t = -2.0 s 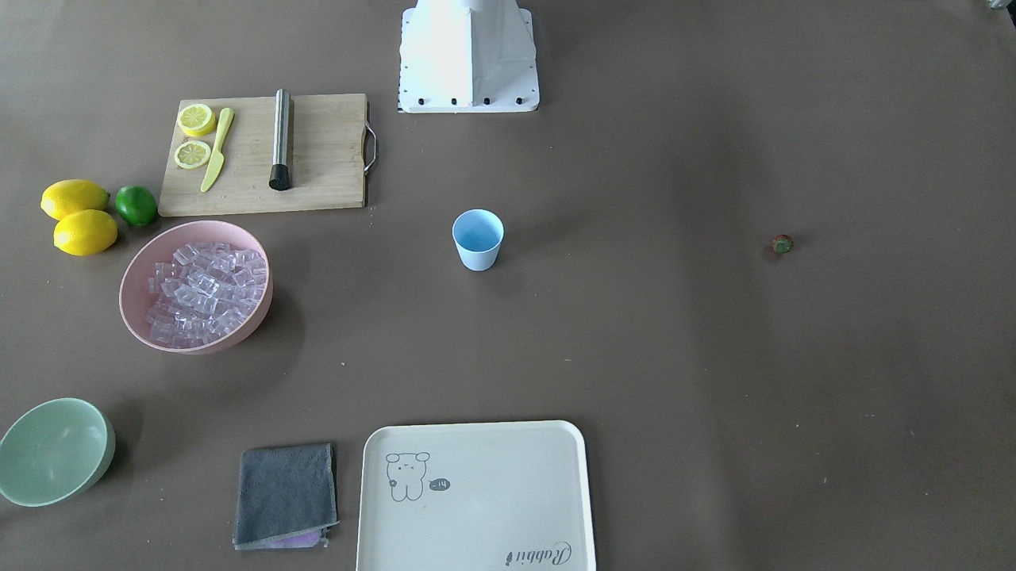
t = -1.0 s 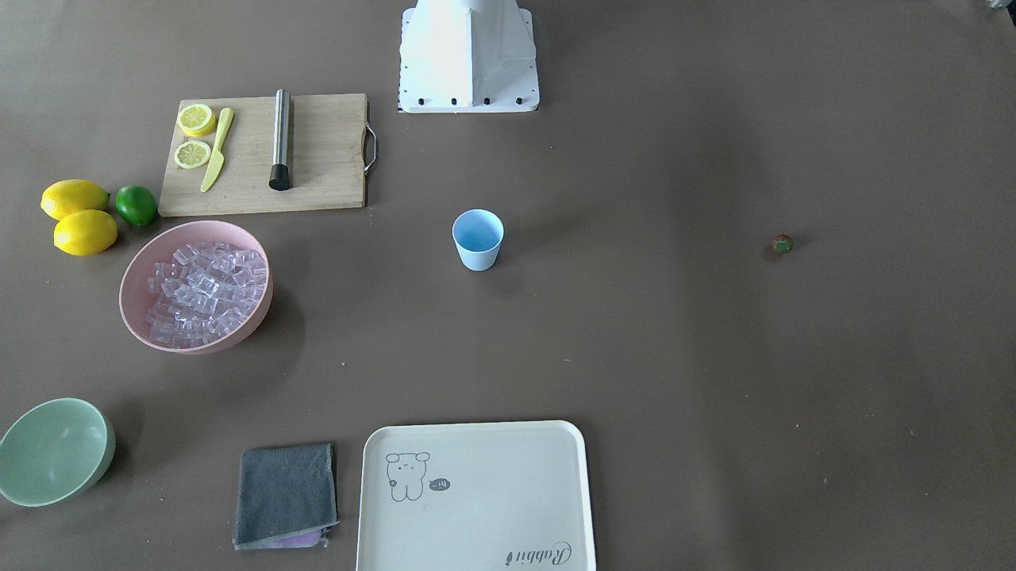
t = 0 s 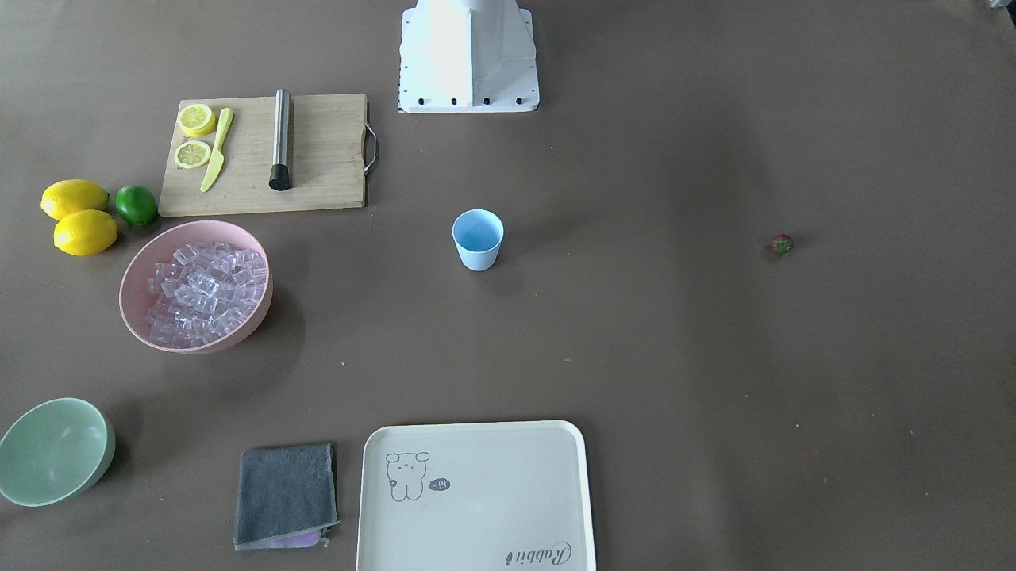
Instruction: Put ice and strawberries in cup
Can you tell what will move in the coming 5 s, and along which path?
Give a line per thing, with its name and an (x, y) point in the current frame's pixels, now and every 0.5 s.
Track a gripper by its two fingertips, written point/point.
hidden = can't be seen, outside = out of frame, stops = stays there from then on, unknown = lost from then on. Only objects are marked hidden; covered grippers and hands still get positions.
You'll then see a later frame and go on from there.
clear ice cube: (205, 287) (205, 287) (205, 287) (205, 287) (205, 287) (205, 287) (205, 287) (205, 287) (246, 276) (307, 260) (368, 245)
robot's left gripper: outside outside outside/(992, 211) outside/(987, 211) outside/(987, 211) outside/(987, 211) outside/(986, 211) outside/(986, 212) outside/(986, 212) outside/(984, 212) outside/(977, 212)
robot's right gripper: outside outside (17, 238)/outside (172, 268)/(110, 271) (219, 268)/(161, 271) (222, 270)/(172, 274) (225, 277)/(180, 280) (224, 280)/(187, 283) (214, 285)/(196, 286) (259, 281)/(240, 282) (370, 250)/(351, 252)

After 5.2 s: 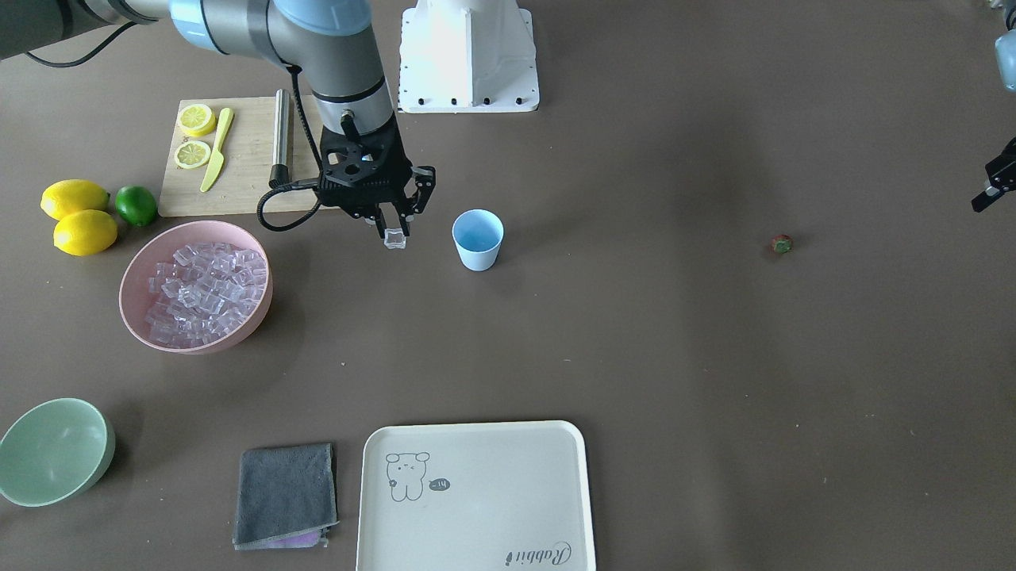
clear ice cube: (394, 238) (430, 229) (466, 221) (475, 231) (476, 246) stops
robot's left gripper: outside/(975, 212) outside/(967, 212) outside/(967, 213) outside/(966, 213) outside/(966, 214) (1012, 240)/(953, 215) stops
robot's right gripper: (404, 235)/(385, 236) (463, 218)/(445, 218) (483, 216)/(466, 216) (489, 221)/(448, 219) (415, 263)/(350, 264) (288, 299)/(220, 310) (237, 276)/(172, 291) (205, 260)/(144, 278) (213, 254)/(164, 267) (218, 251)/(174, 262) (211, 250)/(169, 261)

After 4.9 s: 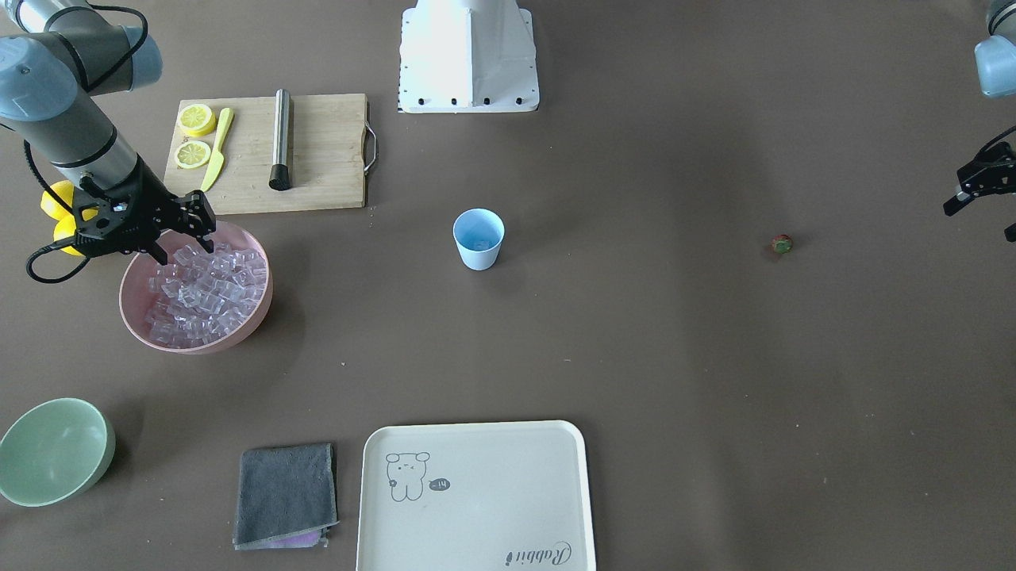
clear ice cube: (208, 257) (208, 257) (208, 257) (208, 257) (208, 257) (208, 257) (208, 257) (208, 257) (210, 255) (216, 245) (306, 228)
robot's right gripper: (211, 250)/(169, 261) (208, 252)/(183, 259) (197, 249)/(197, 249) (196, 258)/(196, 258) (219, 252)/(183, 261) (231, 248)/(173, 262) (234, 248)/(184, 261) (232, 250)/(190, 261) (225, 253)/(207, 257) (228, 243)/(213, 248) (297, 234)/(282, 236)

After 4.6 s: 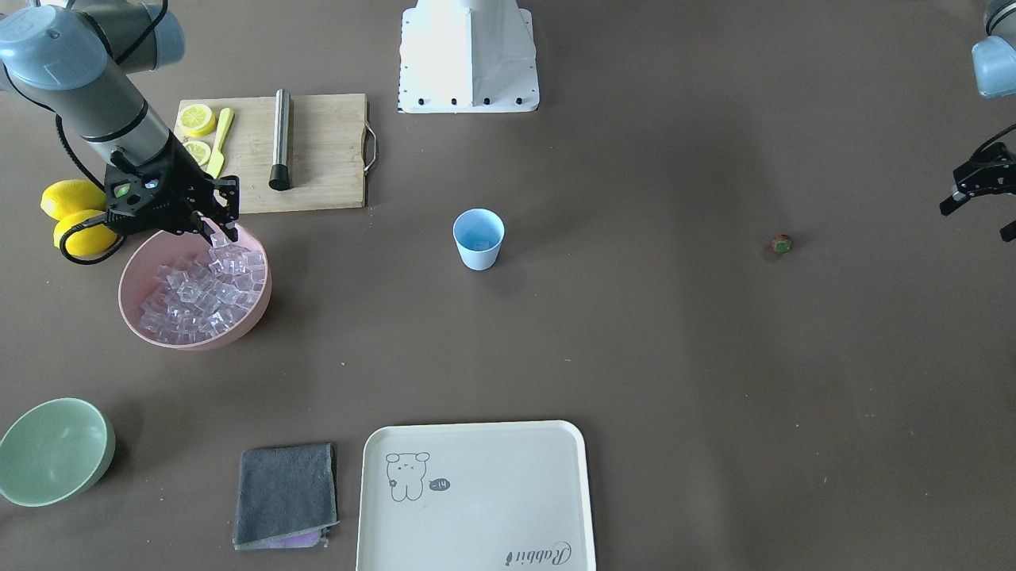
clear ice cube: (219, 241) (341, 222) (432, 213) (452, 227) (472, 240) stops
robot's right gripper: (236, 239)/(221, 244) (338, 226)/(323, 227) (465, 218)/(450, 217) (491, 225)/(476, 223) (487, 221)/(455, 220) (448, 224)/(388, 223) (343, 252)/(279, 259) (254, 257)/(192, 273) (218, 265)/(161, 290) (199, 272)/(146, 295) (196, 279)/(159, 294)

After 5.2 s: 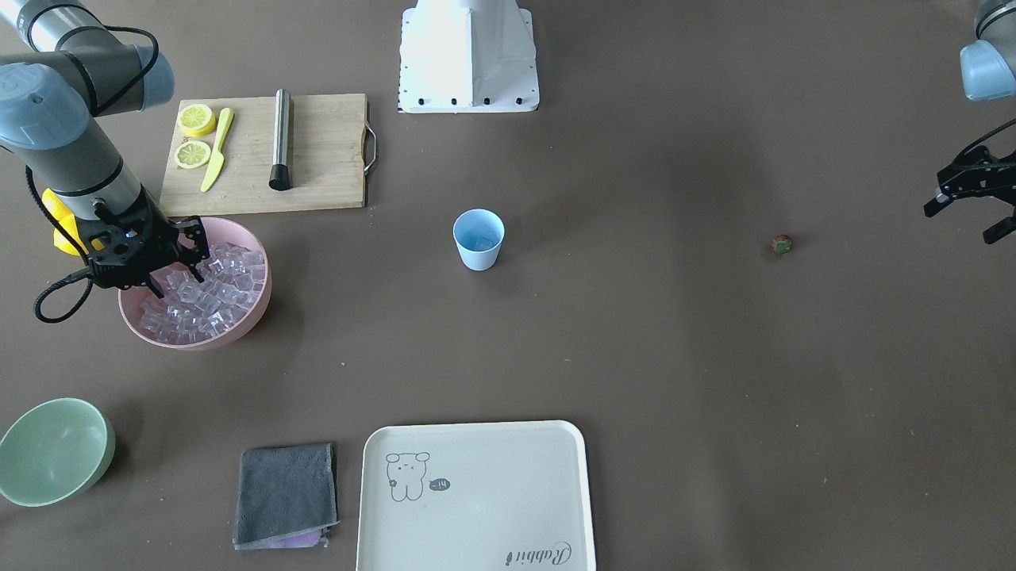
clear ice cube: (189, 292) (189, 292) (188, 291) (184, 289) (237, 278) (324, 258) (411, 235) (477, 220) (479, 229) (482, 238) (483, 241)
robot's left gripper: (983, 243)/(926, 217) (982, 243)/(926, 217) (982, 243)/(926, 217) (982, 243)/(925, 217) (980, 243)/(923, 217) (974, 244)/(918, 219) (971, 245)/(915, 220) (970, 245)/(914, 220) (970, 246)/(913, 220) (938, 264)/(880, 234) (894, 278)/(837, 250)
robot's right gripper: (200, 280)/(163, 294) (204, 281)/(170, 294) (200, 283)/(175, 292) (193, 282)/(177, 288) (221, 273)/(205, 278) (354, 247)/(339, 247) (459, 215)/(446, 211) (487, 218)/(472, 214) (479, 212)/(428, 203) (362, 245)/(296, 243) (135, 262)/(56, 273)

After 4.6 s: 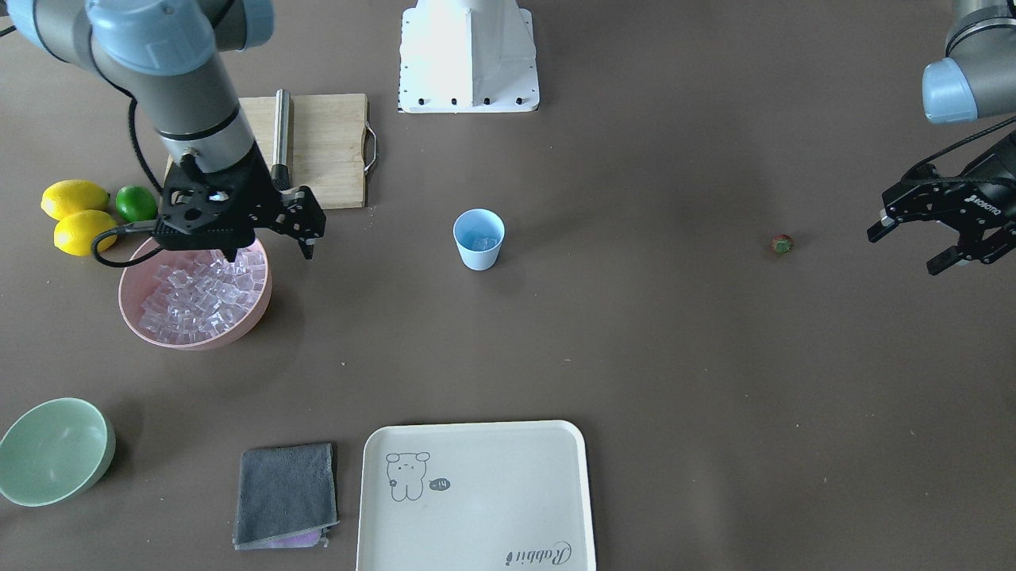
small strawberry: (781, 244) (781, 244) (781, 244) (781, 244) (781, 244) (781, 244) (781, 244) (781, 244) (769, 243) (671, 230) (576, 219)
robot's left gripper: (922, 271)/(864, 240) (887, 279)/(829, 253) (874, 276)/(818, 253) (859, 277)/(804, 259) (851, 271)/(797, 257) (822, 261)/(770, 248) (813, 257)/(768, 246) (802, 256)/(767, 247) (783, 251)/(766, 246) (717, 244)/(700, 237) (571, 221)/(555, 213)
robot's right gripper: (309, 255)/(239, 257) (52, 251)/outside outside outside stops

